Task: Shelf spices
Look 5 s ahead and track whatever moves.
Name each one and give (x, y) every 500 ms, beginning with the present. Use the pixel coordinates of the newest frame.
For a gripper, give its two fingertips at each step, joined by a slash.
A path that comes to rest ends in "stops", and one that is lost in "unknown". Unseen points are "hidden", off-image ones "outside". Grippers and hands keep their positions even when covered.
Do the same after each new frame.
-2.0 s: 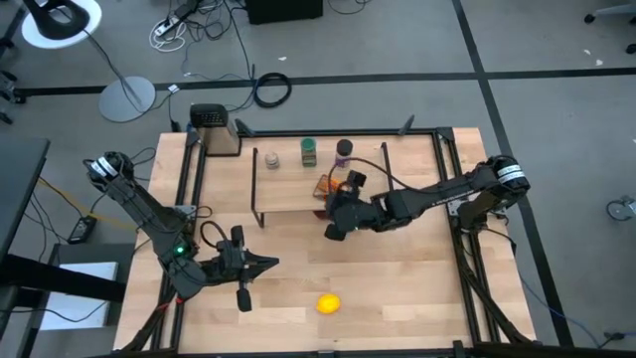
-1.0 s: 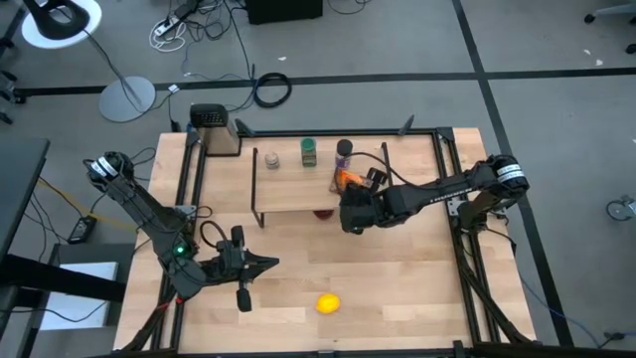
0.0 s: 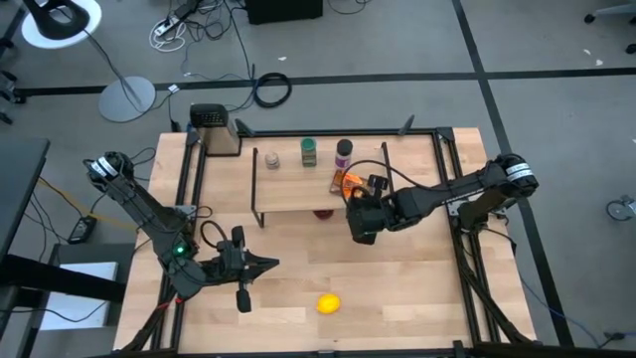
orange spice packet: (350, 184) (353, 180) (354, 179) (356, 178) (356, 177) (356, 176) (356, 175) stops
robot's right gripper: (357, 204)/(357, 204) (362, 197)/(362, 197) (364, 194)/(364, 194) (376, 185)/(376, 185) (362, 195)/(362, 195) (363, 194)/(363, 194) (365, 189)/(365, 189) (368, 185)/(368, 185) (370, 176)/(370, 176) (357, 185)/(357, 185) (335, 187)/(335, 187)

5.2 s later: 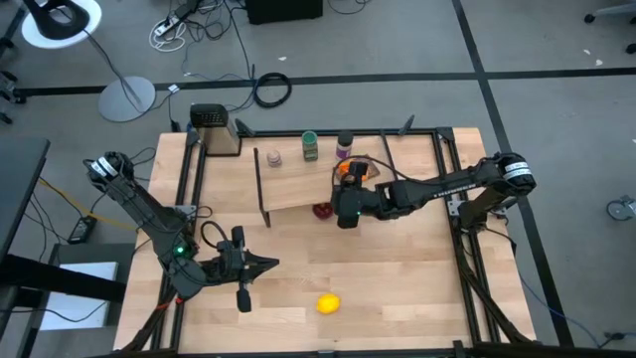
orange spice packet: (357, 170) (357, 169) (359, 167) (362, 163) (366, 160) (367, 159) stops
robot's right gripper: (335, 186)/(335, 186) (338, 184)/(338, 184) (346, 183)/(346, 183) (357, 182)/(357, 182) (368, 180)/(368, 180) (378, 174)/(378, 174) (359, 187)/(359, 187) (357, 179)/(357, 179) (370, 174)/(370, 174) (376, 175)/(376, 175) (367, 181)/(367, 181)

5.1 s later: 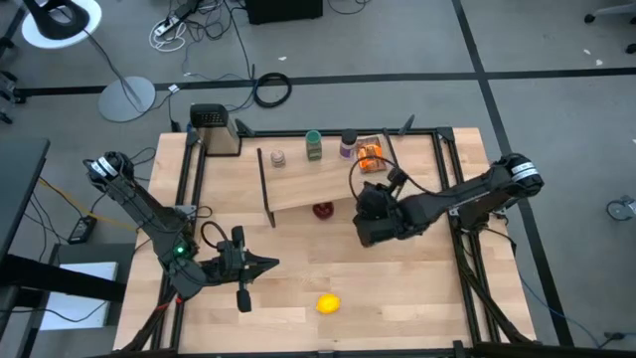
robot's right gripper: (366, 182)/(366, 182) (402, 181)/(403, 180) (410, 188)/(419, 181) (406, 194)/(420, 182) (400, 195)/(415, 183) (398, 186)/(413, 178) (396, 184)/(405, 179) (397, 184)/(399, 183) (395, 187)/(397, 186) (394, 192)/(395, 191) (393, 197)/(395, 196)

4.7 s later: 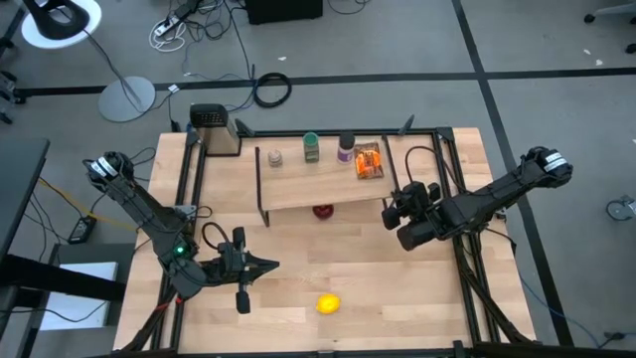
robot's left gripper: (280, 264)/(280, 264) (280, 264)/(280, 264) (280, 264)/(280, 264) (280, 264)/(280, 264) (280, 264)/(280, 264) (280, 264)/(280, 264) (280, 264)/(280, 264) (280, 264)/(280, 264) (273, 259)/(273, 259) (213, 218)/(213, 218) (186, 237)/(186, 237)
robot's right gripper: (393, 195)/(395, 194) (393, 199)/(394, 198) (391, 201)/(393, 200) (390, 203)/(392, 202) (390, 204)/(391, 203) (388, 208)/(391, 205) (385, 207)/(393, 199) (384, 201)/(394, 191) (388, 199)/(395, 186) (433, 179)/(433, 178) (467, 196)/(467, 196)

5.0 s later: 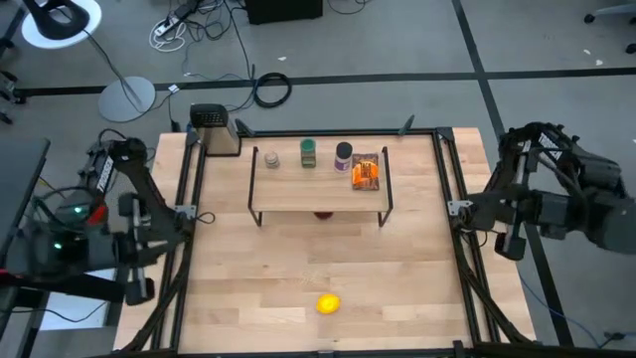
robot's left gripper: (186, 237)/(186, 237) (241, 268)/(240, 268) (285, 235)/(285, 235) (295, 206)/(295, 206) (244, 183)/(244, 183) (236, 194)/(236, 194) (250, 205)/(250, 205) (258, 204)/(258, 204) (258, 205)/(258, 205) (248, 202)/(248, 202) (244, 202)/(244, 202)
robot's right gripper: (467, 196)/(467, 196) (425, 244)/(425, 244) (347, 255)/(347, 255) (290, 206)/(290, 206) (332, 180)/(332, 180) (403, 189)/(403, 189) (396, 206)/(396, 206) (382, 201)/(382, 201) (378, 193)/(378, 193) (391, 191)/(391, 191) (392, 191)/(392, 191)

